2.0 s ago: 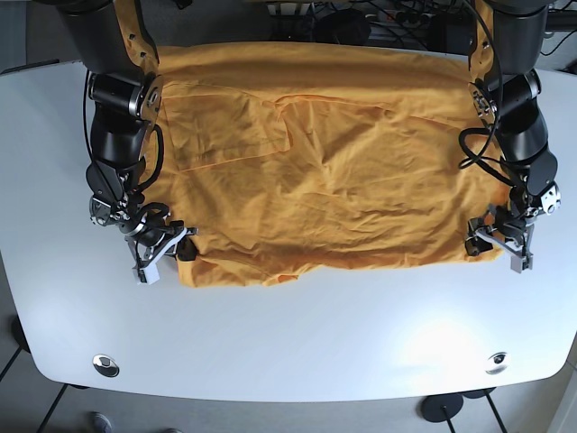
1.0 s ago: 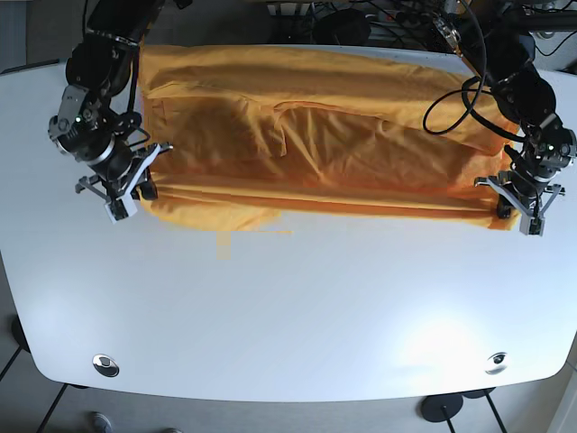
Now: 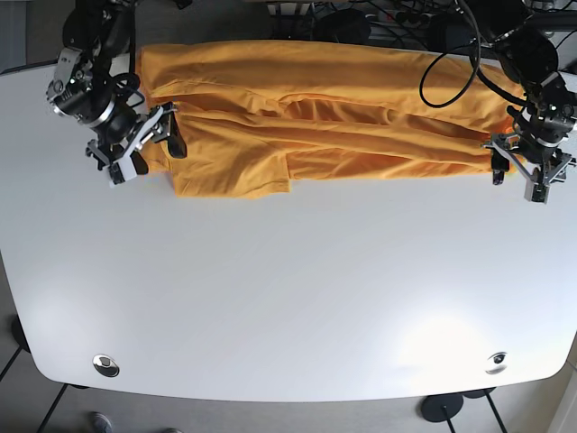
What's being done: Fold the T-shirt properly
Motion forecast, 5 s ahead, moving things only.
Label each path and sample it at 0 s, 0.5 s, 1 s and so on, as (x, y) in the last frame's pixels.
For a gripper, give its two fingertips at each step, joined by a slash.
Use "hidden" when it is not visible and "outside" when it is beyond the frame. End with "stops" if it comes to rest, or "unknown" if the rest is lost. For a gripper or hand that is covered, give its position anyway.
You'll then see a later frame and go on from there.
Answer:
orange T-shirt: (325, 114) (322, 114) (320, 112) (320, 109) (322, 106) (330, 115) (332, 131) (322, 156) (325, 162) stops
robot's left gripper: (532, 195)/(501, 189) (497, 179)/(467, 173) (496, 171)/(467, 165) (496, 170)/(467, 164) (503, 173)/(474, 165) (495, 162)/(463, 153) (481, 169)/(452, 163) (504, 221)/(473, 216) (526, 180)/(494, 185) (510, 192)/(486, 204) (478, 201)/(476, 202)
robot's right gripper: (180, 158)/(146, 170) (194, 189)/(169, 192) (191, 192)/(189, 193) (165, 128)/(163, 129) (163, 105)/(128, 112) (211, 114)/(178, 126) (177, 143)/(173, 143) (169, 158)/(165, 159) (177, 159)/(173, 159) stops

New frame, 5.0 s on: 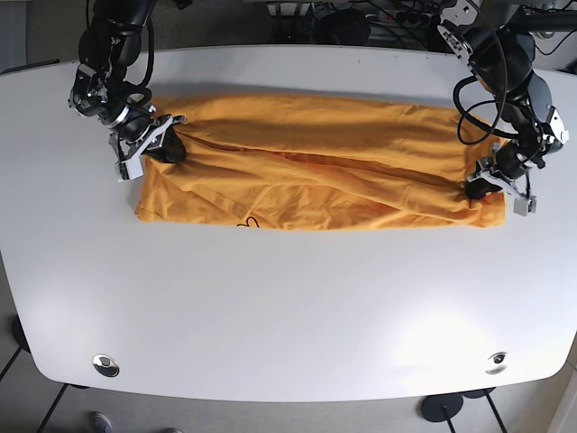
orange T-shirt: (323, 162) (298, 162) (274, 162) (270, 162) (270, 162) (270, 162) (270, 162) (270, 162) (272, 162) (285, 164) (297, 164)
robot's left gripper: (478, 201)/(476, 202) (422, 208)/(420, 207) (336, 204)/(334, 203) (311, 219)/(291, 212) (368, 214)/(347, 206) (300, 185)/(283, 168) (355, 211)/(336, 200) (379, 180)/(378, 180) (378, 182)/(377, 182) (351, 181)/(350, 181) (349, 181)/(348, 181)
robot's right gripper: (178, 159)/(173, 160) (179, 159)/(174, 160) (179, 158)/(174, 159) (179, 158)/(174, 159) (179, 159)/(175, 160) (192, 173)/(186, 175) (156, 173)/(143, 174) (176, 165)/(156, 162) (173, 168)/(170, 168) (219, 188)/(215, 190) (325, 182)/(321, 185)

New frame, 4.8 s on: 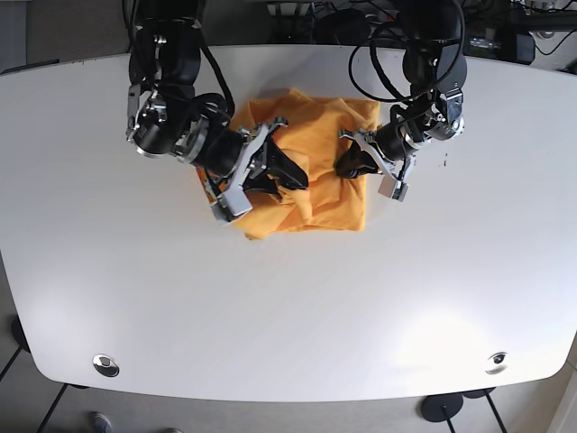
orange T-shirt: (293, 164) (302, 164) (341, 169) (341, 169) (349, 172) (355, 174) (355, 174) (358, 171) (363, 167) stops
robot's left gripper: (349, 181)/(348, 181) (349, 181)/(348, 181) (445, 215)/(444, 215) (462, 202)/(461, 202) (461, 193)/(460, 193) (460, 193)/(459, 193) (483, 195)/(482, 195) (482, 193)/(481, 193) (518, 206)/(517, 206) (418, 190)/(417, 189) (425, 159)/(424, 158)
robot's right gripper: (301, 189)/(297, 191) (342, 176)/(333, 182) (356, 173)/(327, 196) (349, 175)/(332, 186) (395, 232)/(393, 234) (433, 226)/(392, 251) (373, 135)/(351, 152) (407, 152)/(405, 154) (441, 133)/(417, 154) (321, 223)/(314, 226) (310, 211)/(307, 211)

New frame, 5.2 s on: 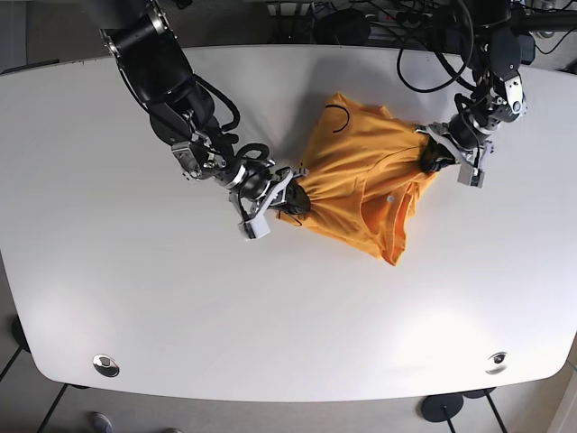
orange T-shirt: (362, 177) (365, 182) (368, 188) (370, 194) (372, 199) (373, 201) (397, 200) (497, 194) (533, 177) (570, 160) (575, 156)
robot's left gripper: (433, 176)/(432, 176) (428, 178)/(427, 177) (437, 237)/(437, 237) (434, 256)/(433, 255) (416, 189)/(416, 188) (412, 253)/(386, 252) (368, 226)/(344, 221) (512, 188)/(493, 181) outside/(571, 183) (413, 230)/(393, 214) (384, 156)/(357, 148)
robot's right gripper: (302, 211)/(300, 211) (271, 245)/(269, 245) (291, 204)/(289, 205) (304, 188)/(302, 190) (304, 180)/(302, 181) (287, 196)/(284, 197) (245, 209)/(242, 209) (245, 212)/(242, 212) (245, 199)/(242, 200) (208, 191)/(205, 192) (152, 136)/(149, 137)

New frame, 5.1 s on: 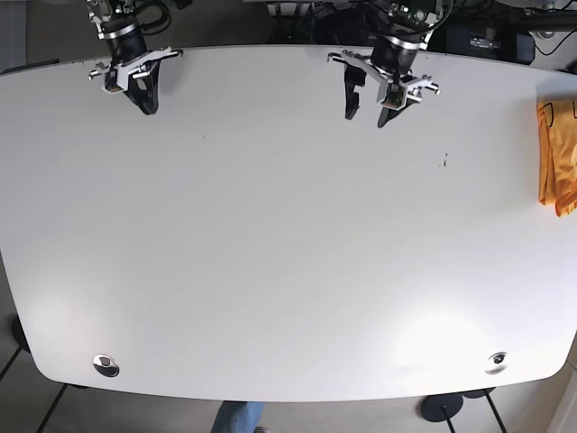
pink T-shirt with emoji print: hidden (264, 318) (271, 307) (282, 289) (291, 274) (291, 274) (288, 275) (305, 249) (325, 224) (348, 204) (361, 191)
robot's left gripper: (382, 130)/(354, 122) outside (368, 19)/(357, 17) (374, 89)/(362, 86) (390, 153)/(378, 151) (401, 253)/(376, 251) (381, 283)/(360, 281) (390, 242)/(387, 242) (442, 151)/(439, 151) (510, 123)/(508, 123) (510, 127)/(507, 127)
robot's right gripper: (151, 115)/(149, 115) outside (146, 3)/(144, 3) (142, 73)/(140, 73) (181, 168)/(178, 168) (210, 206)/(173, 213) (211, 200)/(174, 207) (215, 212)/(178, 219) (249, 265)/(213, 266) (246, 260)/(212, 259) (271, 229)/(249, 230)

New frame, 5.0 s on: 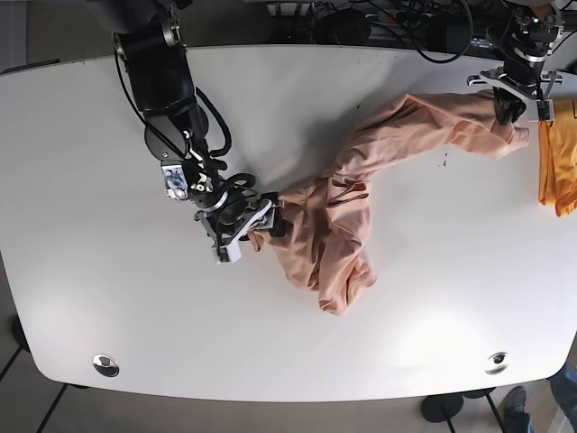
pink T-shirt with emoji print: (364, 190) (316, 191) (276, 193) (269, 221) (264, 240) (270, 208) (276, 243) (247, 354) (259, 293) (271, 231) (280, 191)
robot's left gripper: (510, 127)/(507, 127) (477, 146)/(474, 146) (422, 293)/(419, 291) (468, 396)/(465, 395) (481, 230)/(478, 230) (474, 202)/(472, 201) (438, 293)/(436, 292) outside (482, 407)/(479, 406) (491, 211)/(488, 211) (516, 167)/(503, 167)
robot's right gripper: (275, 229)/(248, 231) (163, 232)/(161, 231) (121, 291)/(119, 290) (76, 413)/(73, 412) (108, 208)/(105, 208) (123, 189)/(121, 189) (123, 286)/(121, 285) outside (68, 348)/(65, 347) (118, 167)/(116, 167) (120, 137)/(117, 136)

